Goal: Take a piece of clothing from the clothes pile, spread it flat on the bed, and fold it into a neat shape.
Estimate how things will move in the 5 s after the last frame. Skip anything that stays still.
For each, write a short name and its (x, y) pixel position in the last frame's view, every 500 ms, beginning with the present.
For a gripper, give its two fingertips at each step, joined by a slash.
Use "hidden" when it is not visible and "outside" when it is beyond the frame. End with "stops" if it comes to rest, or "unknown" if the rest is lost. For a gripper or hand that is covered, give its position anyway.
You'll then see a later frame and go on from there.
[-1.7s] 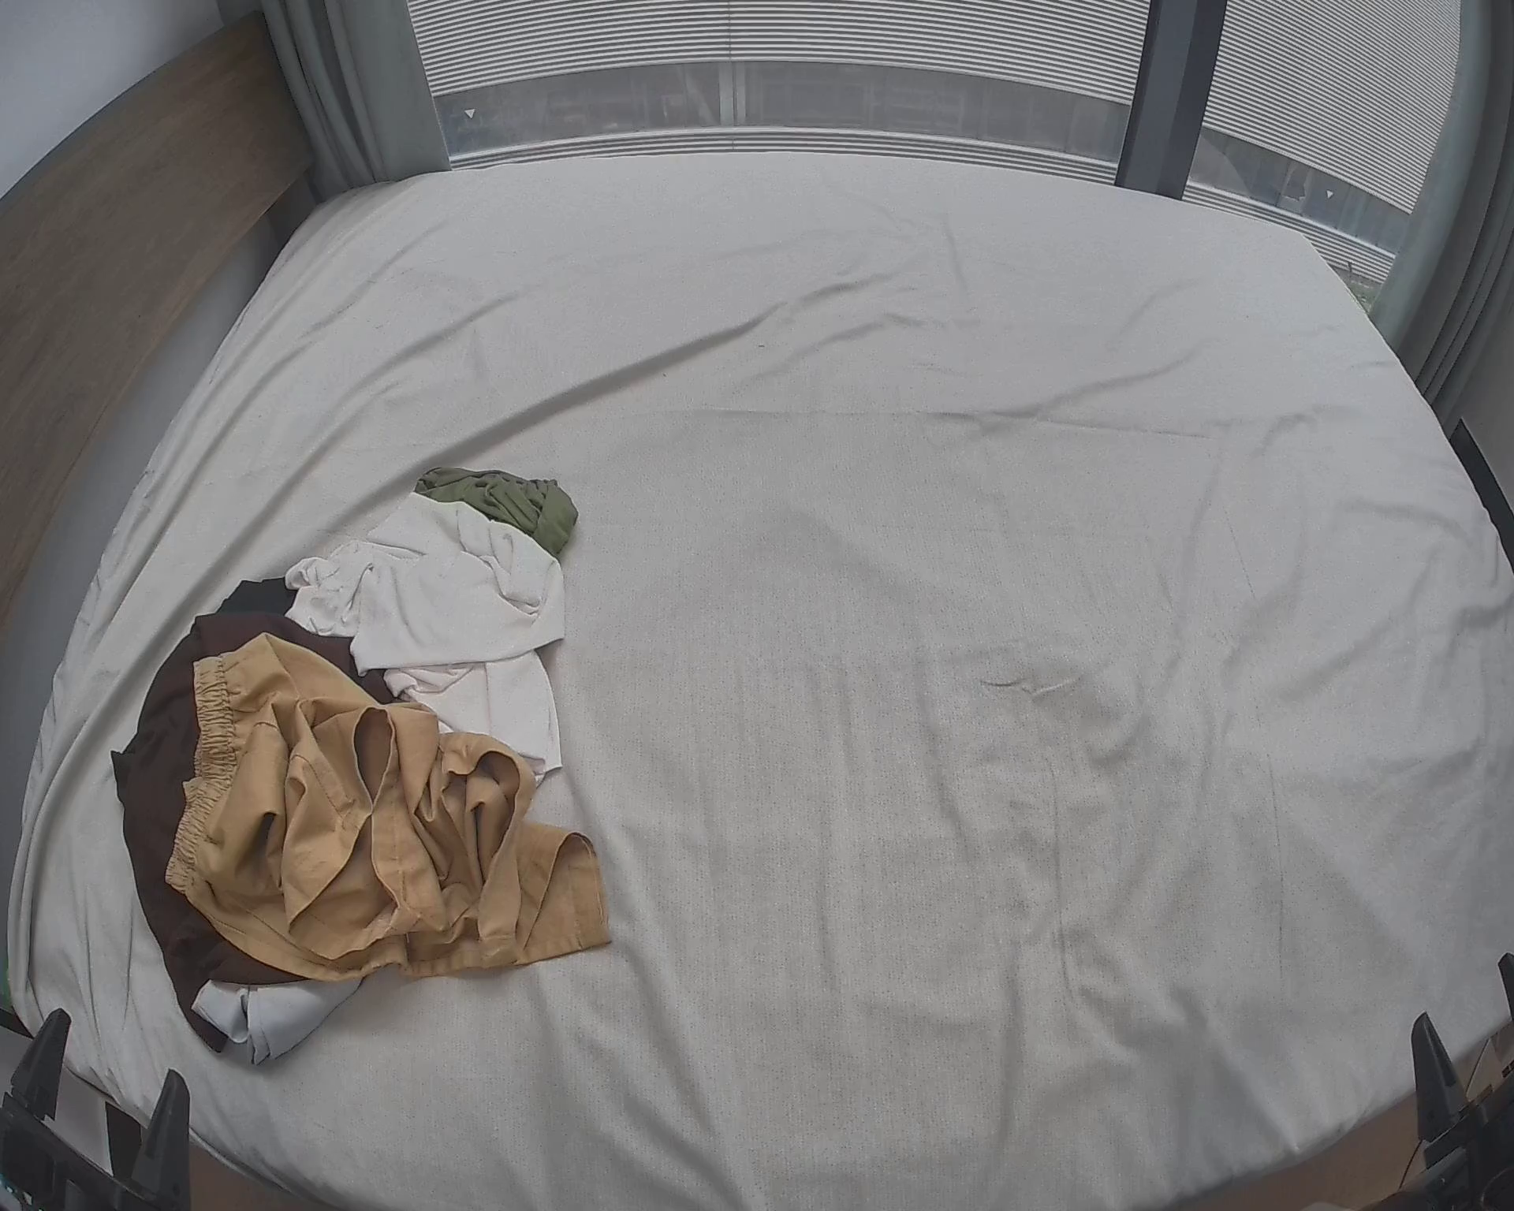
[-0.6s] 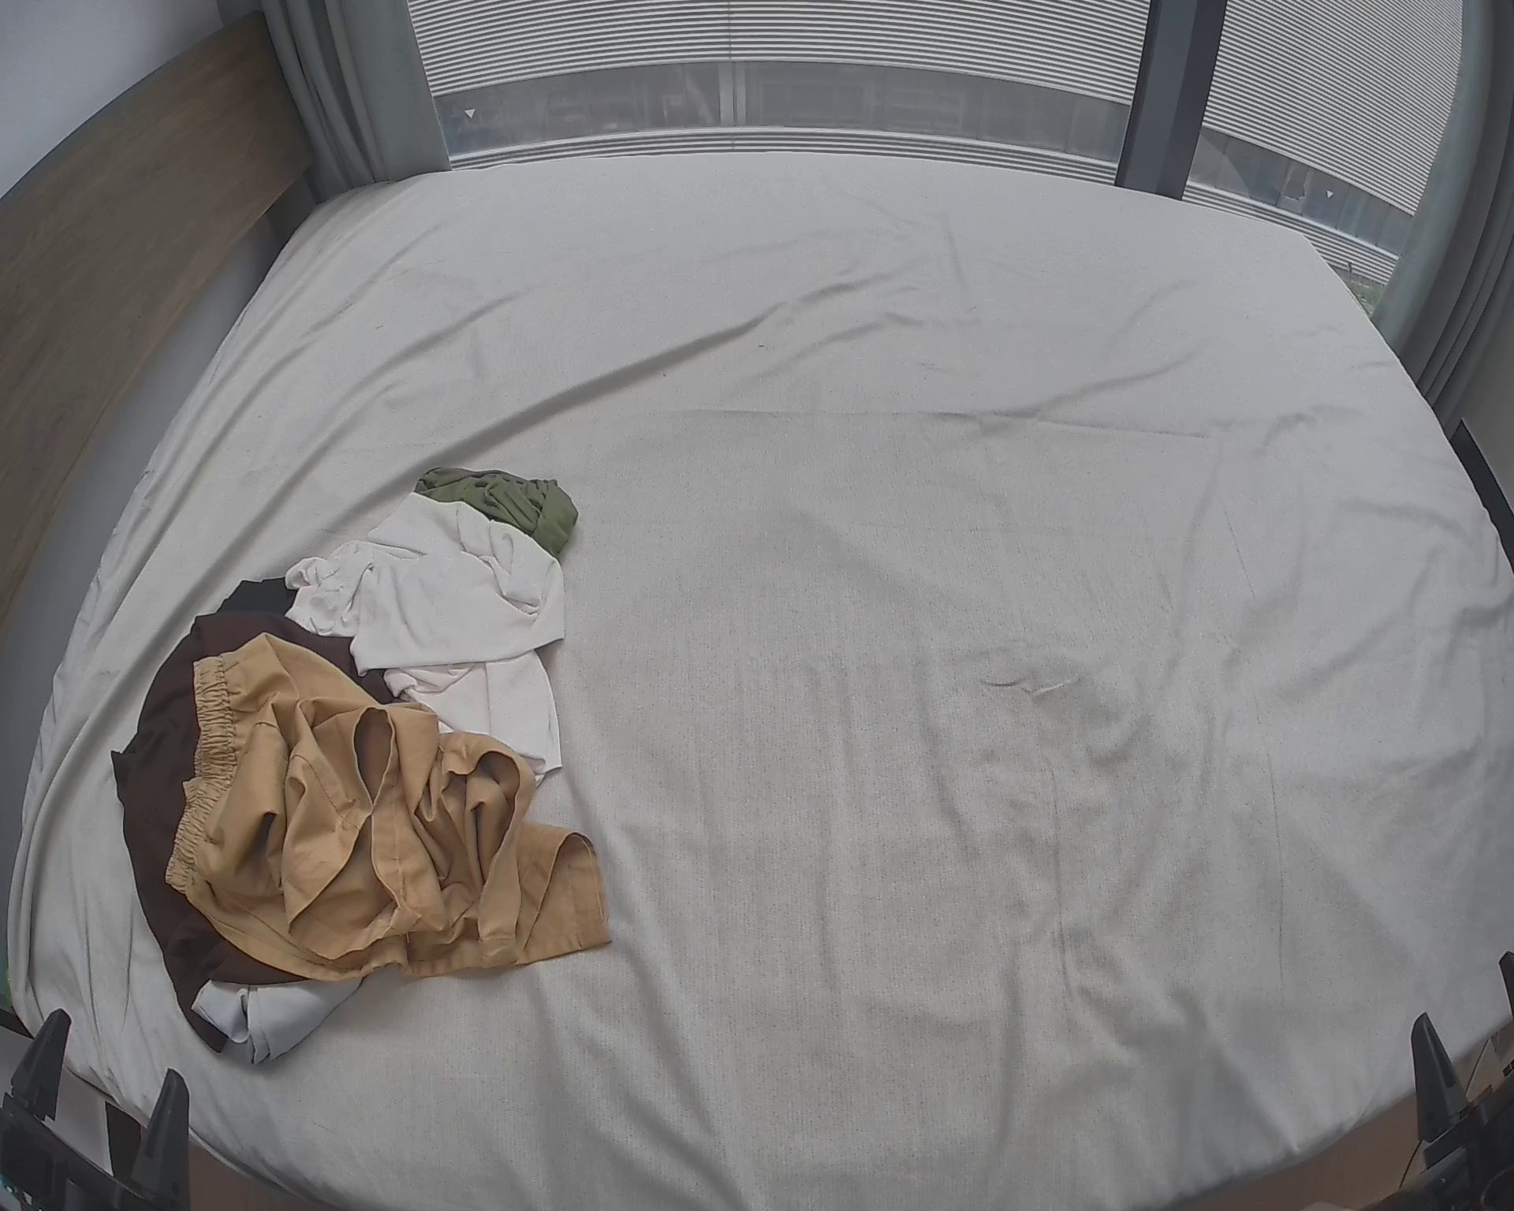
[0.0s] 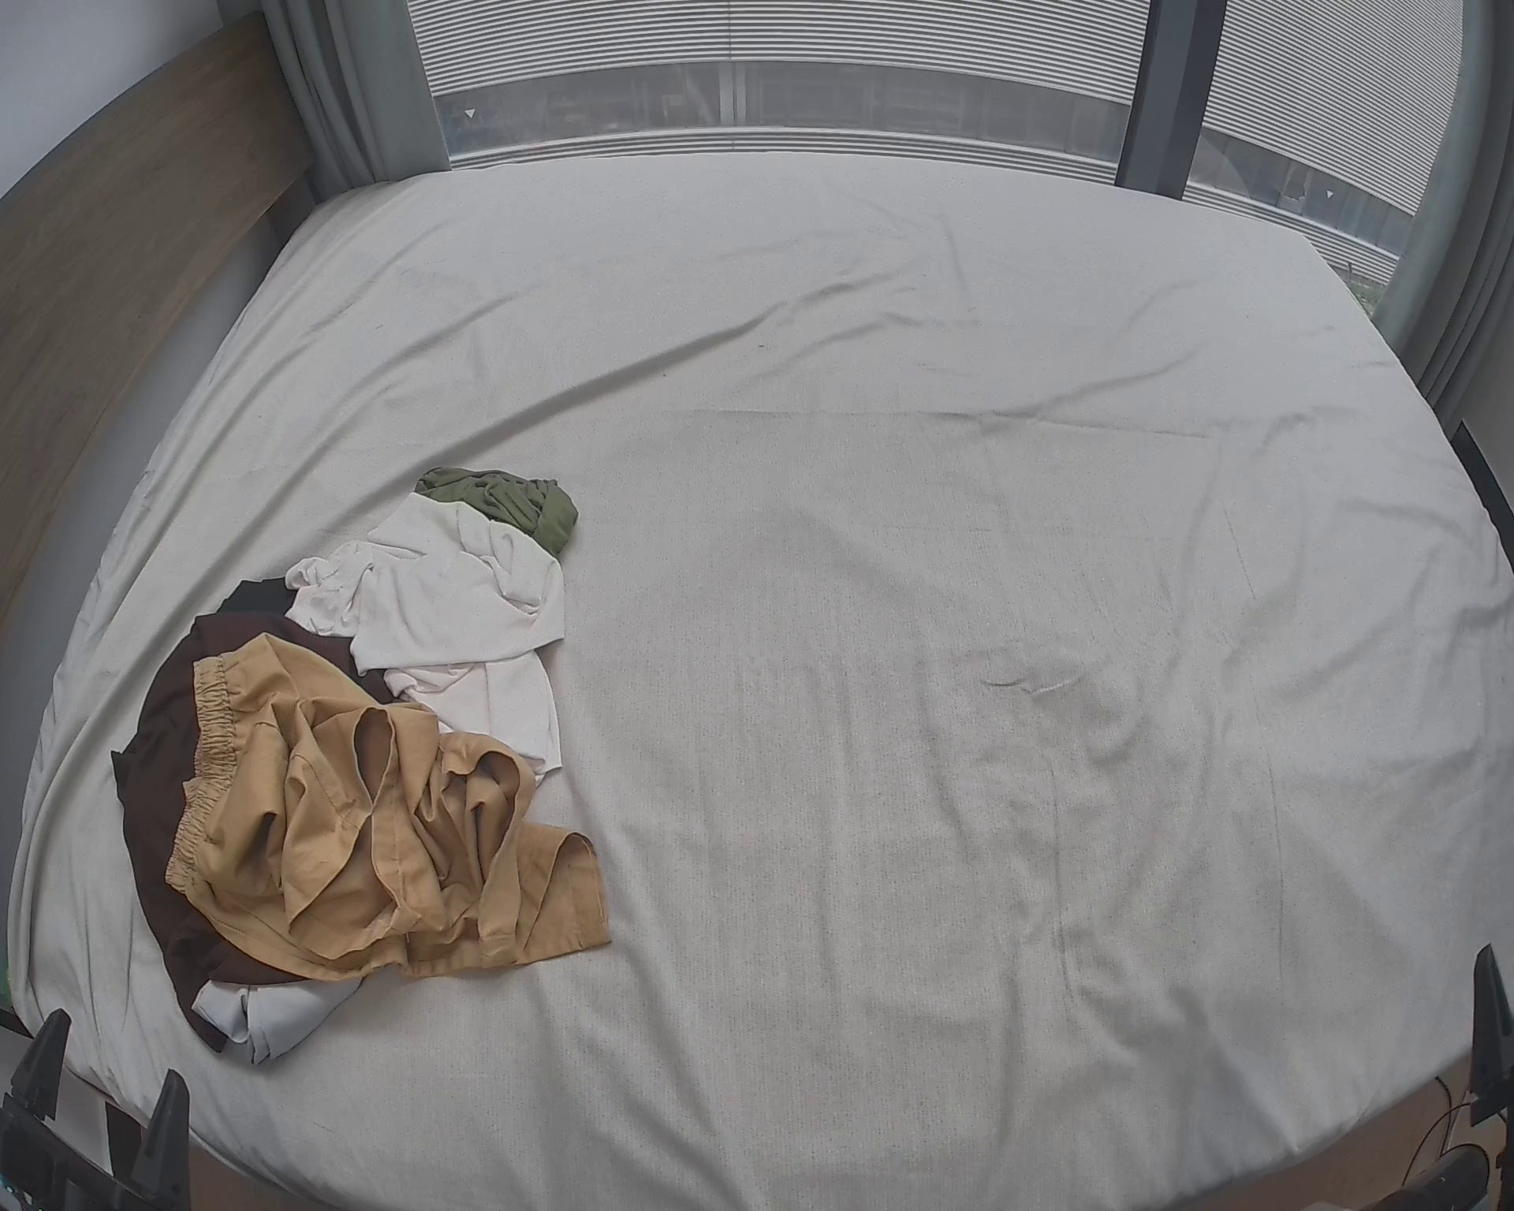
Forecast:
robot's right gripper: (1482, 948)/outside (1465, 909)/outside (1413, 725)/(1476, 684) (1267, 582)/(1339, 595) (1154, 531)/(1240, 554) (1009, 577)/(1109, 588) (886, 620)/(999, 625) (763, 693)/(886, 685) (667, 774)/(792, 752) (609, 854)/(732, 822) (544, 908)/(666, 885)

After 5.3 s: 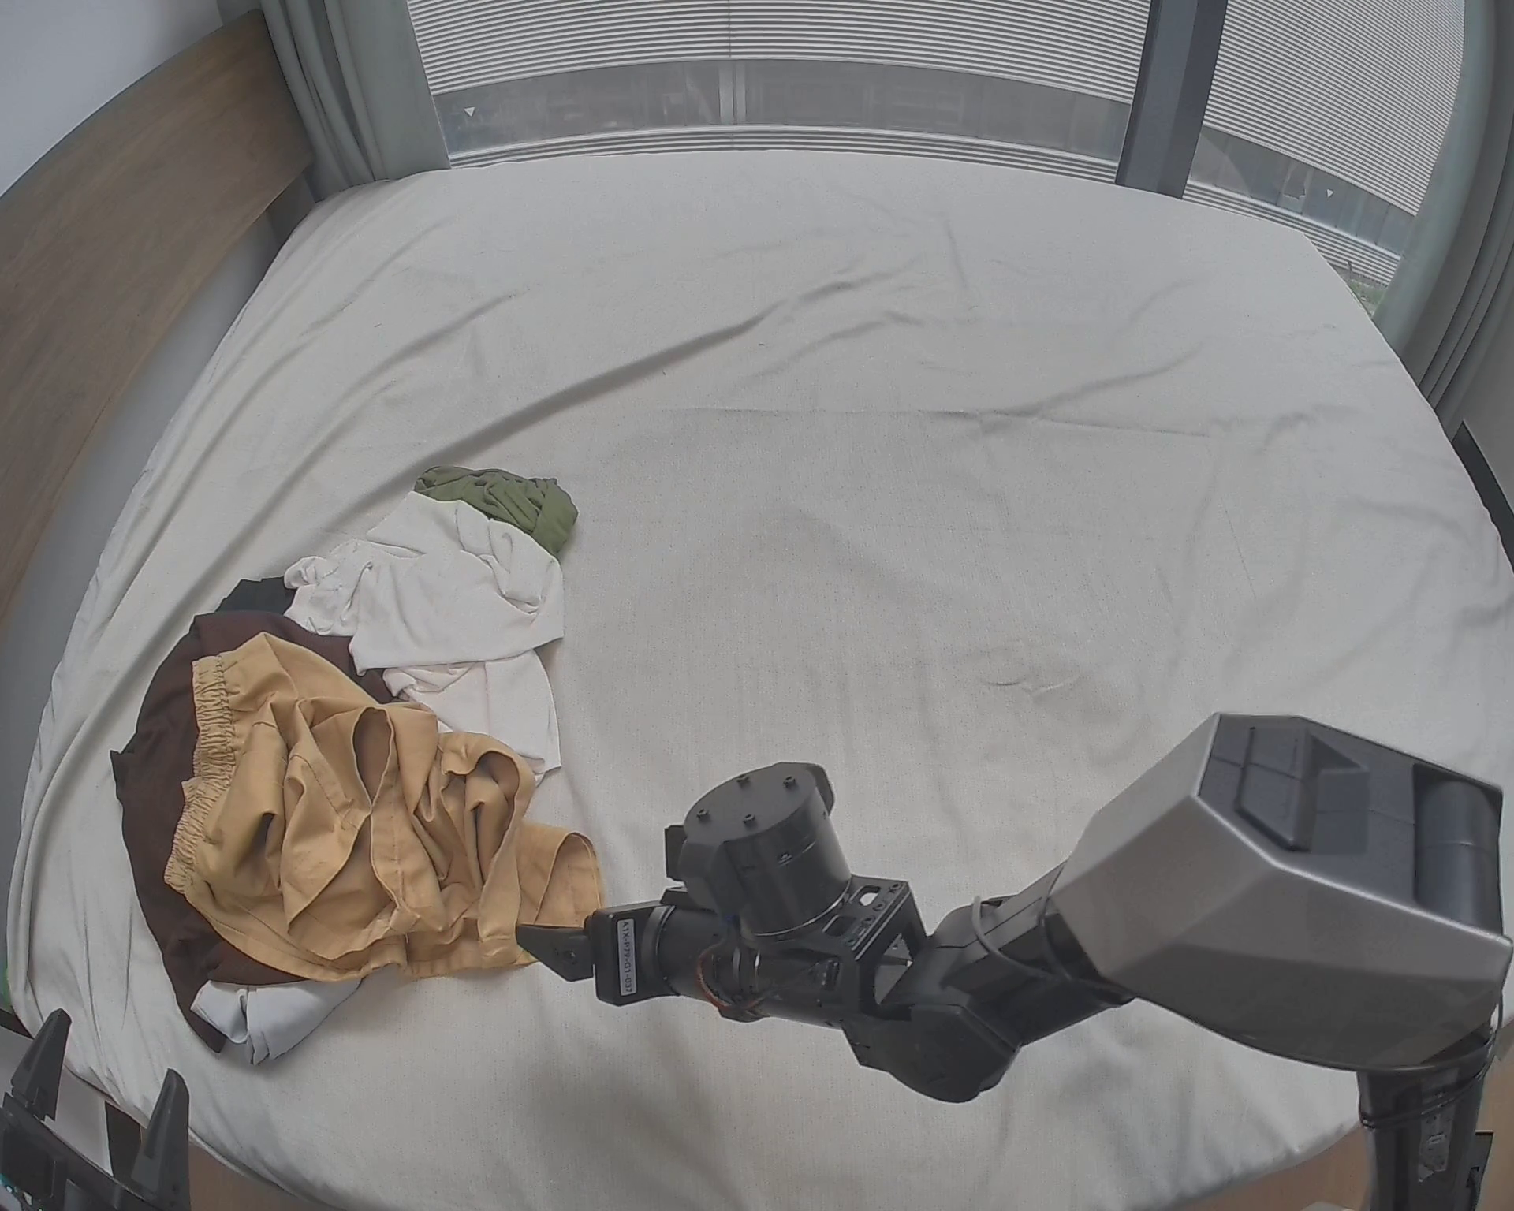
tan shorts: (371, 830) (371, 830) (371, 830) (372, 830) (374, 830) (393, 838) (418, 823) (460, 820) (516, 832) (580, 851) (648, 870)
robot's right gripper: (520, 929)/(640, 913) (505, 925)/(623, 928) (491, 911)/(606, 923) (512, 905)/(573, 912) (570, 914)/(576, 915) (630, 902)/(638, 903) (711, 869)/(718, 871) (770, 857)/(777, 859) (849, 839)/(855, 841) (924, 842)/(930, 844) (994, 897)/(999, 898)

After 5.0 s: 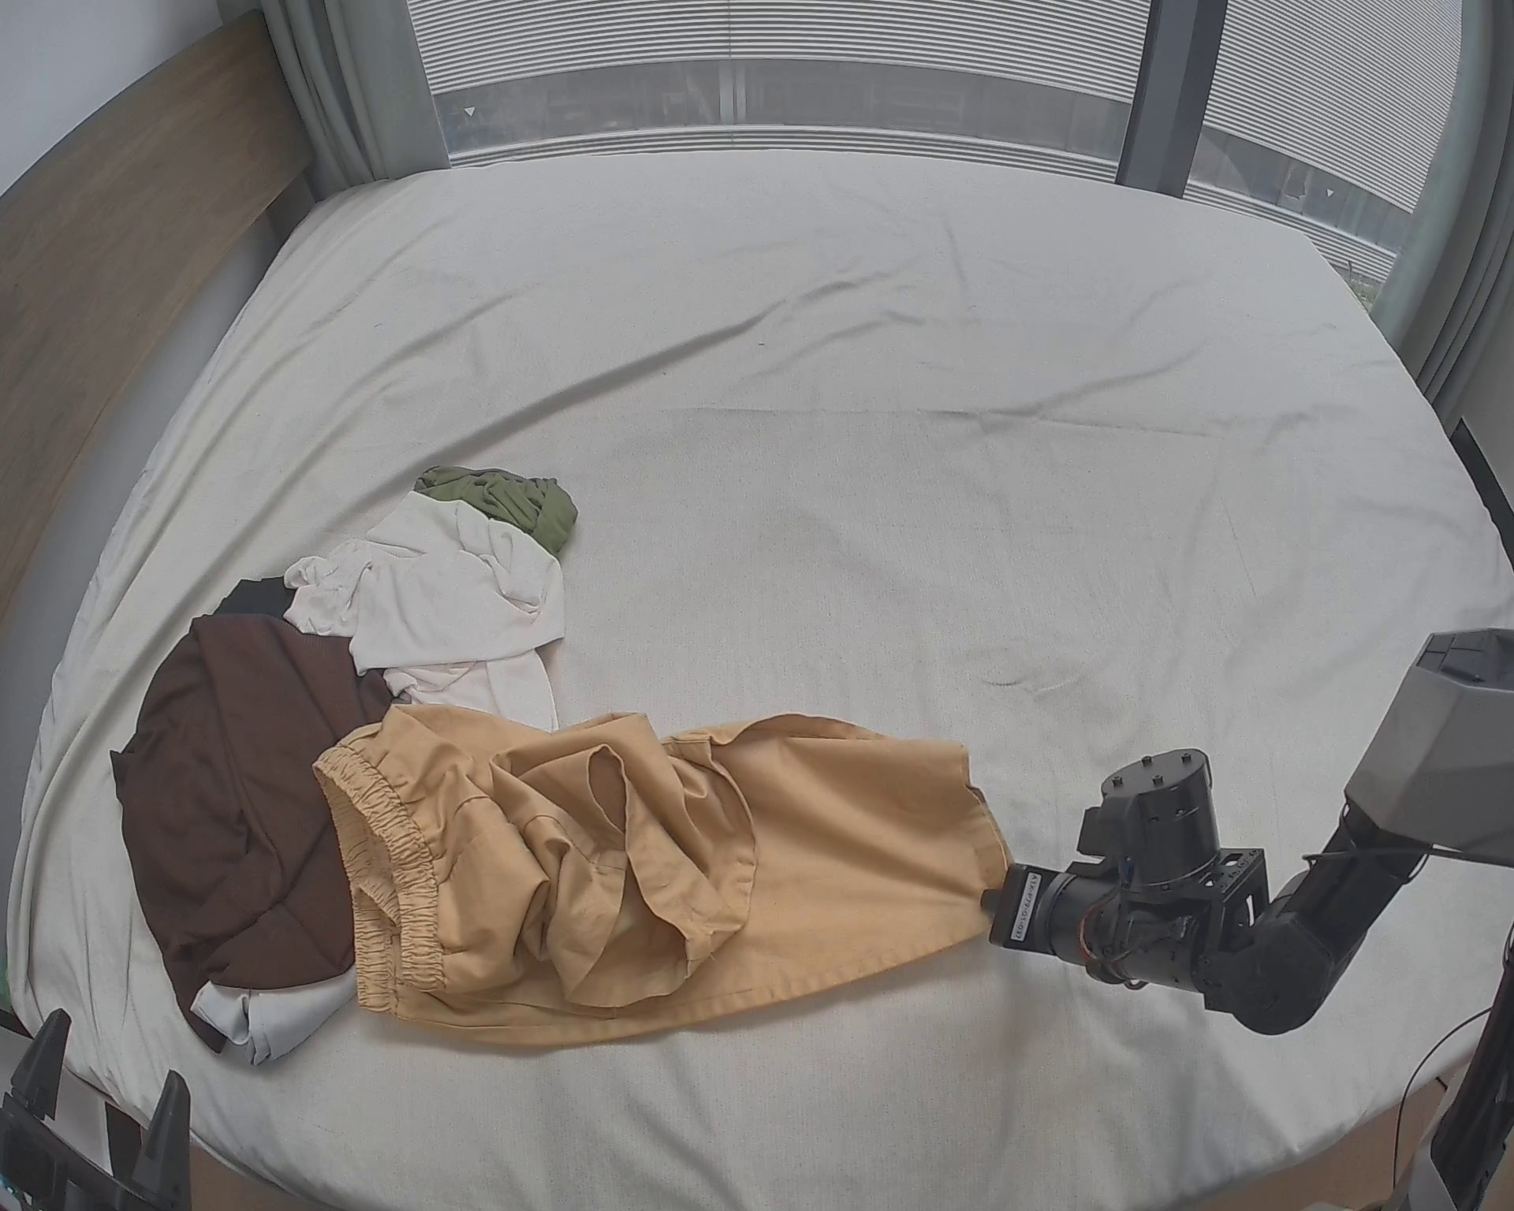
tan shorts: (648, 870) (714, 894) (750, 913) (783, 927) (807, 939) stops
robot's left gripper: (66, 1011)/(174, 1074) (66, 1011)/(174, 1074) (66, 1011)/(173, 1074) (66, 1011)/(174, 1074) (66, 1011)/(174, 1074) (66, 1011)/(174, 1074) (70, 1012)/(179, 1078) (71, 1012)/(180, 1079) outside/(71, 1004) (20, 786)/(84, 880) (190, 619)/(266, 682)
robot's right gripper: (994, 897)/(999, 898) (1060, 932)/(1065, 933) (1097, 965)/(1103, 966) (1117, 1004)/(1122, 1004) (1135, 1025)/(1140, 1025) (1116, 1006)/(1159, 1006) (1117, 924)/(1203, 925) (1077, 815)/(1154, 796) (1034, 834)/(1110, 795) (1011, 856)/(1091, 817) (1000, 857)/(1070, 805)

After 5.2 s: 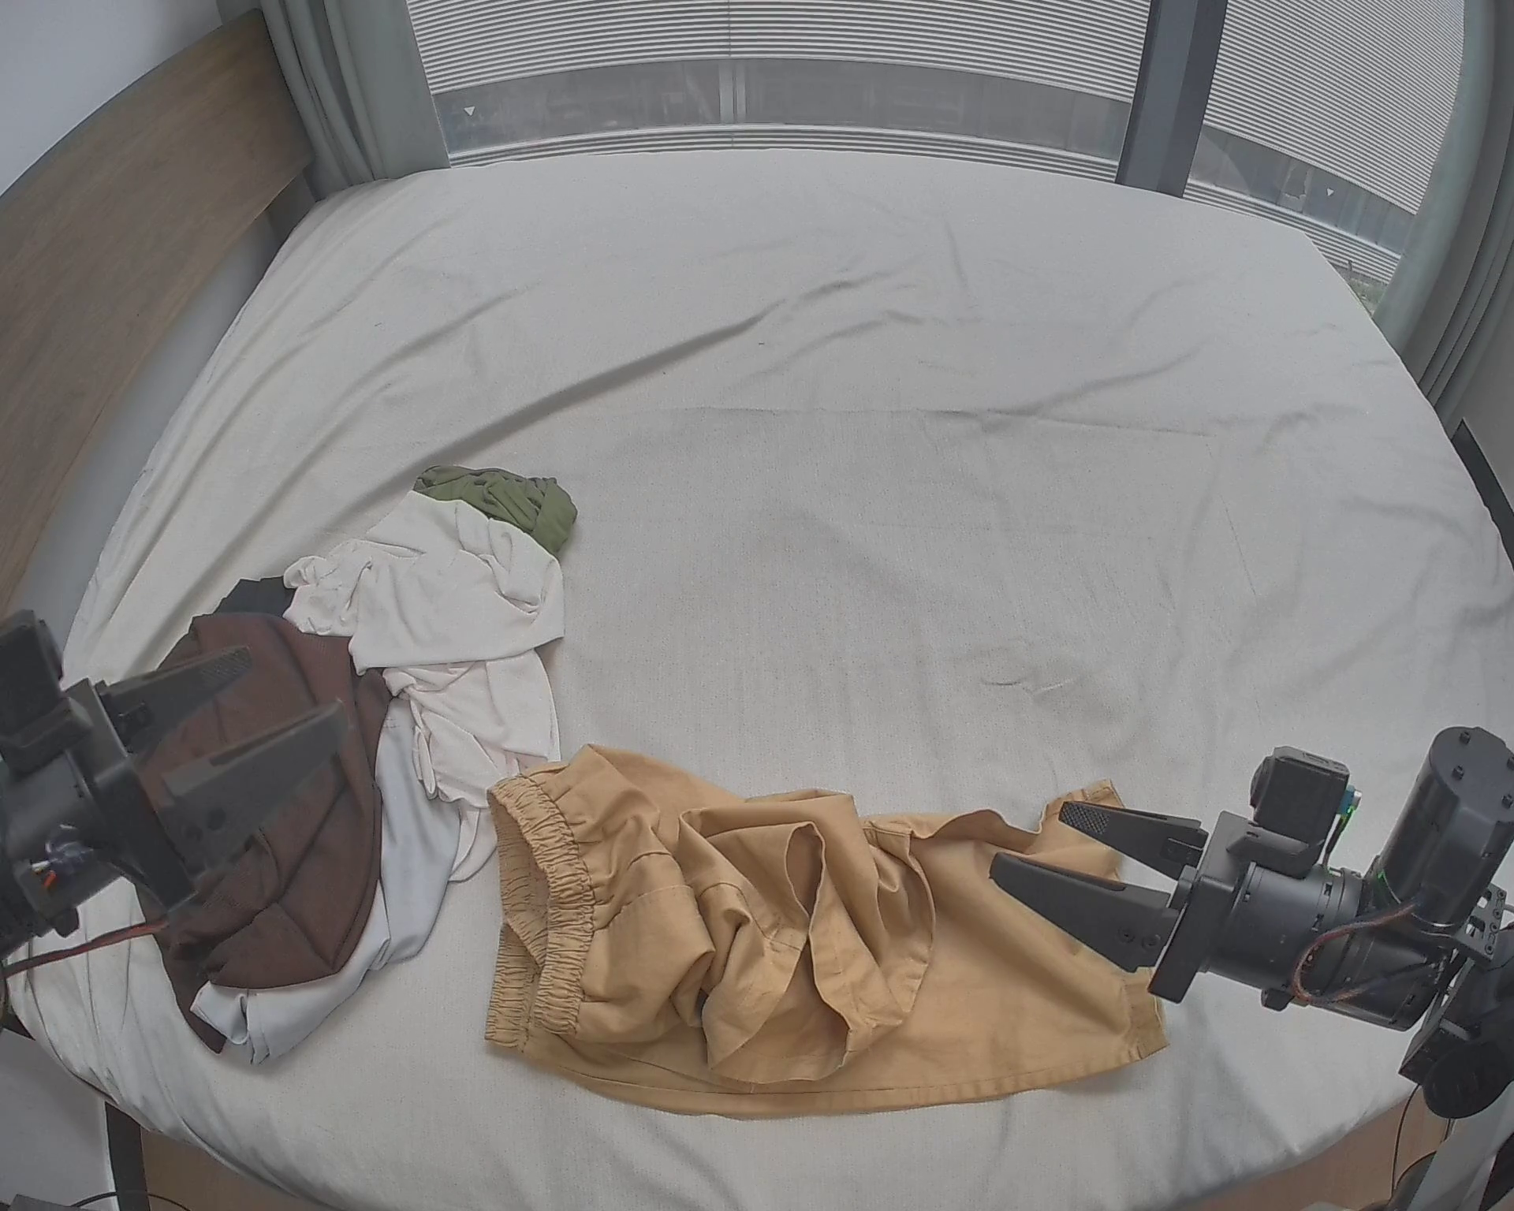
robot's left gripper: (255, 661)/(343, 717) (348, 748)/(439, 778) (408, 827)/(495, 845) (453, 833)/(538, 850) (505, 891)/(586, 899) (532, 914)/(612, 915) (542, 921)/(623, 922) (581, 926)/(662, 918) (608, 887)/(685, 868) (625, 870)/(699, 843) (646, 867)/(722, 841)
robot's right gripper: (1001, 856)/(1070, 804) (1016, 823)/(1086, 785) (1014, 828)/(1087, 797) (1012, 834)/(1085, 802) (1016, 829)/(1088, 799) stops

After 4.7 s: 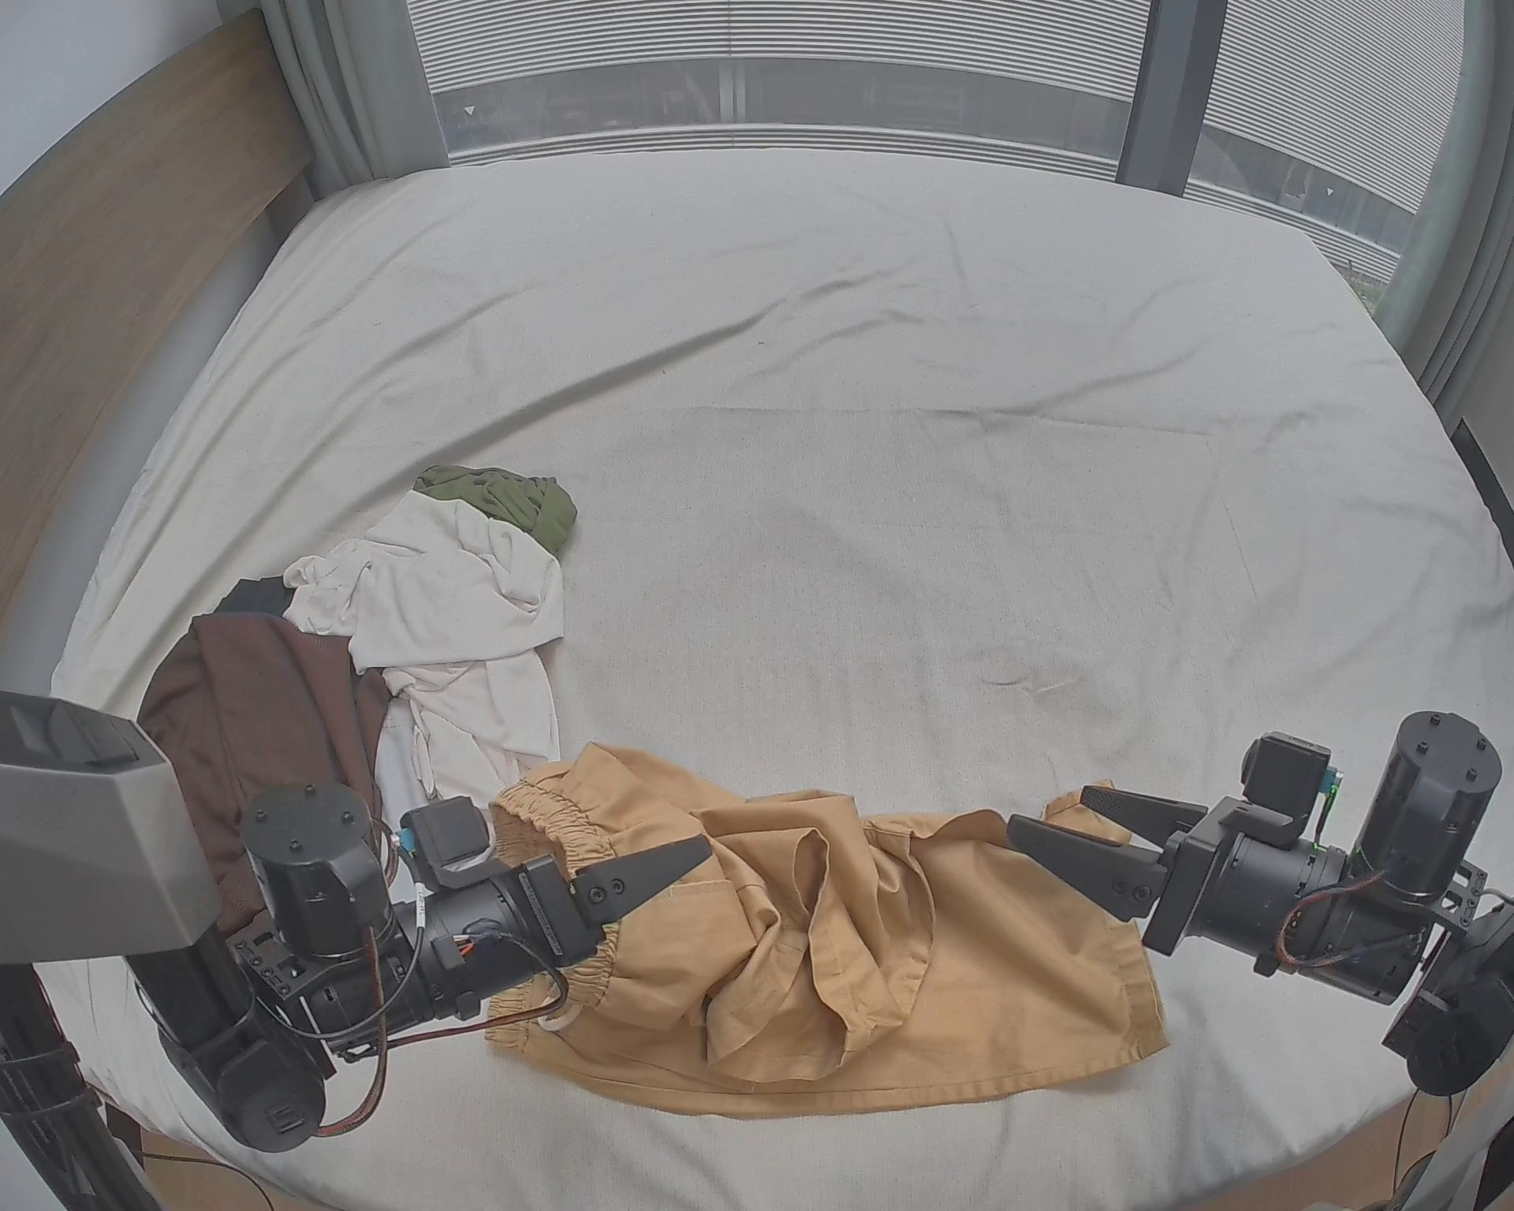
robot's left gripper: (629, 871)/(704, 845) (657, 874)/(734, 850) (680, 868)/(713, 858) (654, 821)/(659, 819) (621, 725)/(626, 723) (619, 712)/(623, 710) (614, 739)/(618, 737) (578, 730)/(582, 727) (586, 748)/(590, 746) stops
robot's right gripper: (1015, 819)/(1088, 789) (1016, 819)/(1088, 788) (1019, 816)/(1090, 785) (1014, 822)/(1087, 791) (1003, 834)/(1077, 803) (974, 864)/(1050, 830) (881, 870)/(951, 867) (802, 881)/(875, 899) (750, 949)/(831, 959) (702, 897)/(783, 915) (724, 787)/(796, 818)

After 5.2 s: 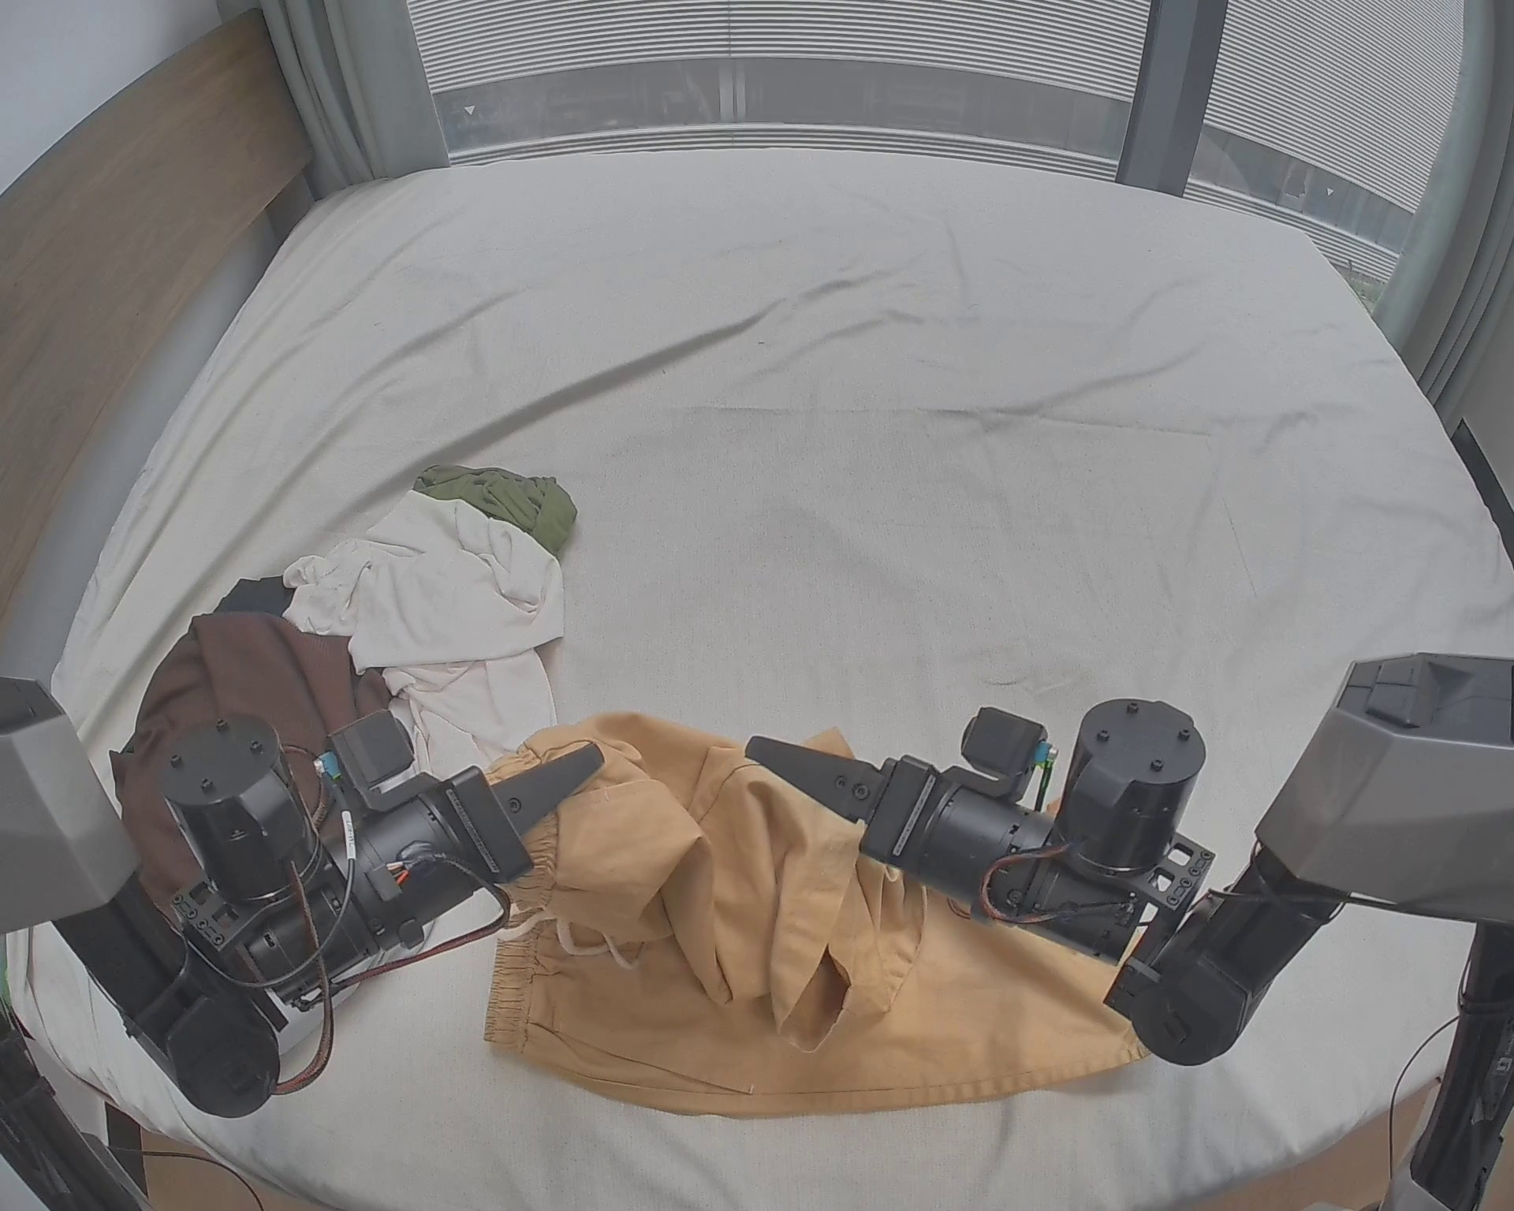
tan shorts: (800, 925) (800, 925) (800, 928) (800, 929) (800, 927) (800, 927) (800, 925) (803, 917) (807, 908) (811, 891) (816, 877)
robot's left gripper: (591, 755)/(596, 753) (594, 760)/(598, 759) (594, 762)/(599, 760) (596, 768)/(601, 767) (597, 769)/(602, 767) (597, 768)/(602, 767) (597, 768)/(602, 767) (598, 758)/(603, 757) (588, 707)/(592, 705) (582, 687)/(586, 685) (566, 672)/(570, 670)
robot's right gripper: (759, 736)/(825, 774) (762, 726)/(821, 764) (816, 764)/(819, 766) (810, 799)/(814, 801) (757, 757)/(810, 791) (715, 780)/(775, 809) (731, 778)/(737, 781) (794, 747)/(796, 748) (945, 683)/(947, 685) (1017, 640)/(1018, 642) (1062, 610)/(1062, 612)

